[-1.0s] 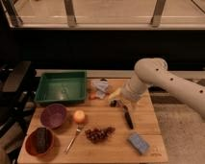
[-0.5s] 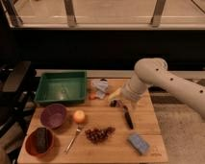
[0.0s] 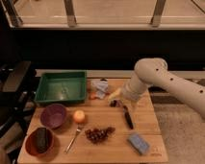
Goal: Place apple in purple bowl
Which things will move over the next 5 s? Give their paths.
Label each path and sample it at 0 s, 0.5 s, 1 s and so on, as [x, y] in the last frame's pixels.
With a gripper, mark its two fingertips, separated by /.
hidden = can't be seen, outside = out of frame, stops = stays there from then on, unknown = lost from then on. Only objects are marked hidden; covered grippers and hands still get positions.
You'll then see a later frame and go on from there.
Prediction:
robot's right gripper: [112, 101]/[133, 111] [112, 101]/[133, 111] [112, 101]/[133, 111] [110, 99]/[131, 109] [88, 98]/[110, 107] [79, 98]/[100, 107] [76, 99]/[97, 108] [73, 103]/[93, 113] [75, 106]/[94, 117] [74, 109]/[93, 119] [72, 110]/[90, 120]

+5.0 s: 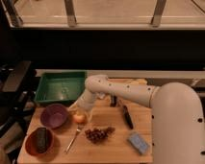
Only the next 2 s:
orange-yellow apple: [79, 117] [79, 117] [75, 115] [68, 108] [57, 106]
robot's right gripper: [72, 110]/[90, 120] [76, 114]/[85, 119] [80, 113]/[83, 116] [73, 107]/[77, 109] [51, 101]/[66, 107]

